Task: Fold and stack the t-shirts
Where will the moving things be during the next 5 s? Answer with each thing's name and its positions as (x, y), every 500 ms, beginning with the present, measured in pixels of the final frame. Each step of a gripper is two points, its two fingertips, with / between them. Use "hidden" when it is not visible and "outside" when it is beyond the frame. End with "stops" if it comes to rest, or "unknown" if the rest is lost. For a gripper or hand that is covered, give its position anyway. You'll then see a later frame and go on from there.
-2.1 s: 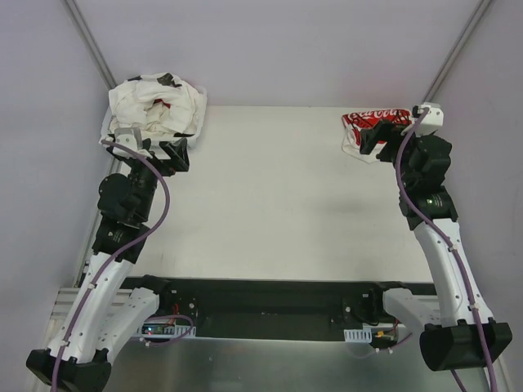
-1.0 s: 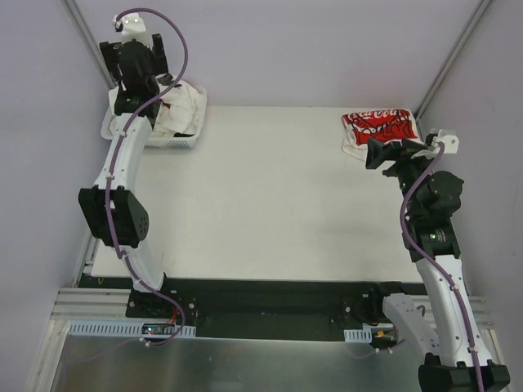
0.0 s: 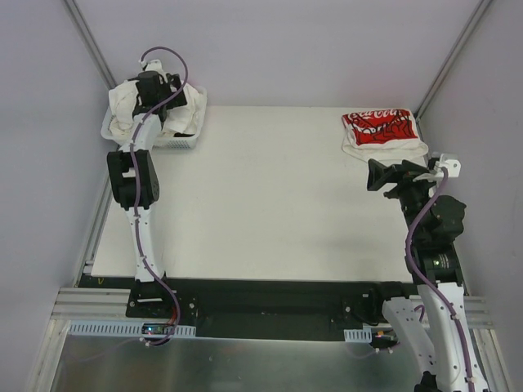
white t-shirt: (159, 100) (159, 100) (161, 95) (175, 75) (214, 78) (199, 109) (222, 118) (241, 147) (240, 171) stops
robot's left gripper: (158, 99)/(182, 95) (166, 96)/(168, 95) (166, 88)/(167, 88) (171, 23)/(172, 23) (151, 2)/(152, 2) (184, 39)/(185, 39) (221, 61)/(222, 61) (241, 88)/(241, 88) (258, 103)/(258, 103) (264, 107)/(265, 107) (265, 107)/(265, 107)
robot's right gripper: (371, 159)/(403, 160) (372, 163)/(401, 164) (370, 163)/(394, 164) (363, 164)/(385, 163) (358, 165)/(378, 165) (359, 168)/(378, 167) (355, 168)/(373, 167) (352, 166)/(369, 165) (316, 172)/(333, 171) (281, 168)/(299, 164) (260, 164)/(278, 159)

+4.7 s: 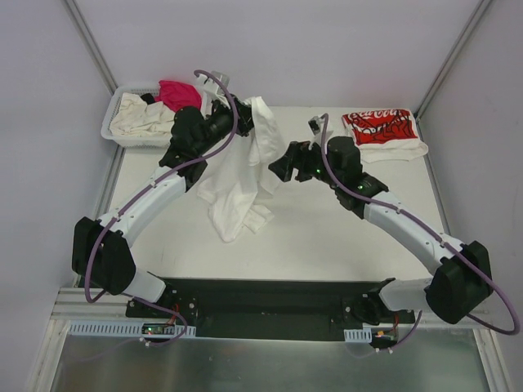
white t-shirt: (241, 171) (240, 171) (241, 172) (242, 173) (245, 174) (250, 176) (252, 176) (259, 184) (272, 186) (276, 188) (276, 189)
robot's left gripper: (265, 107)/(265, 107) (265, 107)/(265, 107) (265, 108)/(266, 108) (265, 111)/(265, 111) (263, 120)/(263, 121) (265, 130)/(266, 131) (266, 135)/(267, 136) (260, 135)/(277, 143) (242, 147)/(262, 155) (229, 137)/(252, 143) (231, 137)/(250, 139)
robot's right gripper: (270, 166)/(288, 162) (256, 161)/(274, 156) (255, 157)/(270, 152) (264, 153)/(269, 152) (294, 148)/(296, 147) (323, 145)/(324, 145) (324, 146)/(324, 146) (338, 143)/(338, 143) (365, 146)/(365, 146) (378, 163)/(378, 163) (377, 165)/(377, 165)

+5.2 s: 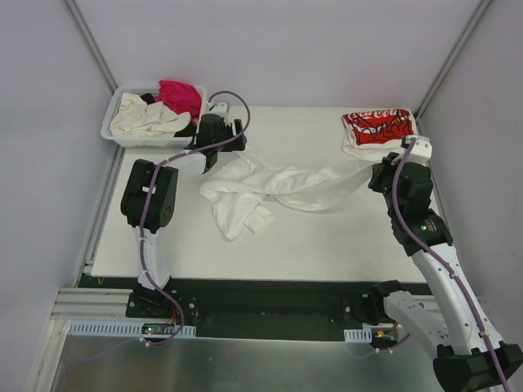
white t-shirt: (276, 189) (276, 189) (276, 189) (276, 189) (276, 188) (275, 185) (270, 175) (268, 158) (266, 139) (274, 118) (286, 94)
robot's left gripper: (230, 139)/(247, 139) (238, 146)/(252, 142) (230, 149)/(244, 141) (236, 147)/(247, 140) (251, 149)/(253, 148) (254, 134)/(254, 134) (248, 96)/(248, 95) (221, 64)/(221, 64) (197, 43)/(197, 43) (162, 8)/(163, 8) outside
robot's right gripper: (376, 165)/(376, 165) (376, 166)/(376, 166) (379, 165)/(379, 165) (378, 165)/(378, 165) (377, 164)/(377, 164) (375, 164)/(375, 164) (372, 166)/(372, 166) (381, 148)/(381, 148) (386, 116)/(386, 116) (408, 68)/(408, 68) outside

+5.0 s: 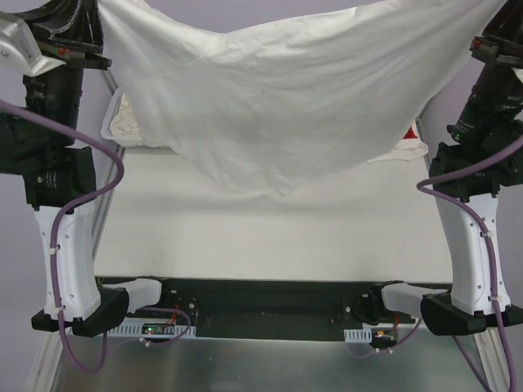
white t-shirt: (286, 94) (286, 147) (280, 162) (269, 115) (266, 47) (285, 152) (274, 206) (261, 191) (260, 219) stops
robot's left gripper: outside outside outside outside outside (61, 44)/(62, 45) (92, 26)/(93, 26) (175, 56)/(203, 61) (177, 61)/(206, 67) (205, 106)/(225, 110) (225, 141)/(240, 141)
robot's right gripper: outside outside outside outside outside outside (493, 65)/(493, 65) (363, 70)/(387, 67) (367, 71)/(392, 70) (336, 98)/(356, 98) (317, 132)/(322, 132)

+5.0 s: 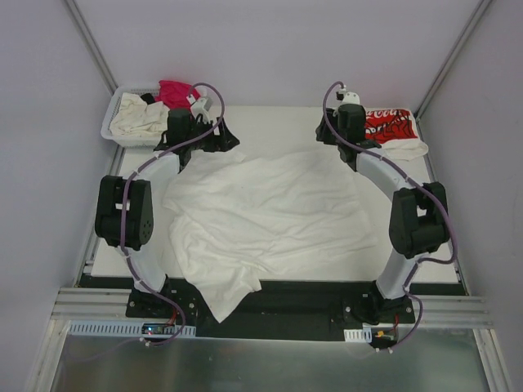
white t-shirt: (260, 219) (260, 219) (260, 219) (260, 219) (261, 218) (261, 217) (261, 217) (261, 217) (262, 213) (262, 200) (255, 189)
robot's left gripper: (224, 140)/(240, 140) (236, 147)/(240, 147) (244, 164)/(246, 164) (247, 160)/(249, 160) (247, 159)/(249, 159) (248, 152)/(250, 152) (243, 155)/(251, 156) (252, 178)/(255, 178) (255, 171)/(260, 171) (256, 154)/(261, 154) (237, 143)/(242, 142)
robot's right gripper: (318, 131)/(325, 131) (313, 147)/(313, 147) (310, 164)/(310, 164) (308, 163)/(308, 163) (314, 156)/(314, 156) (318, 151)/(322, 152) (322, 147)/(330, 150) (318, 145)/(336, 153) (319, 142)/(337, 150) (331, 127)/(349, 136) (331, 141)/(349, 150)

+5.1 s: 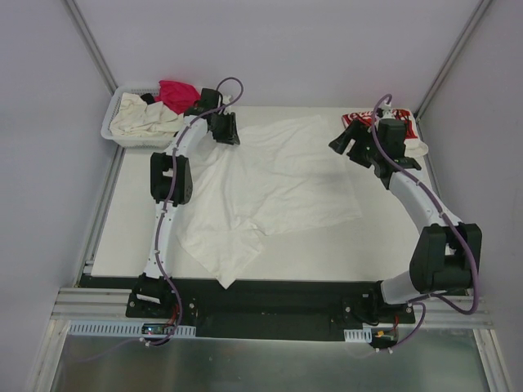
robot's left gripper: (236, 142)/(241, 142) (237, 151)/(247, 151) (243, 188)/(255, 192) (225, 250)/(240, 254) (208, 284)/(223, 287) (210, 281)/(224, 285) (218, 279)/(231, 283) (224, 280)/(235, 284) (228, 279)/(234, 282) (229, 276)/(236, 279) (230, 276)/(233, 277)
robot's right gripper: (331, 144)/(349, 153) (329, 163)/(347, 171) (328, 172)/(345, 180) (329, 170)/(347, 178) (330, 169)/(348, 177) (330, 171)/(349, 179) stops

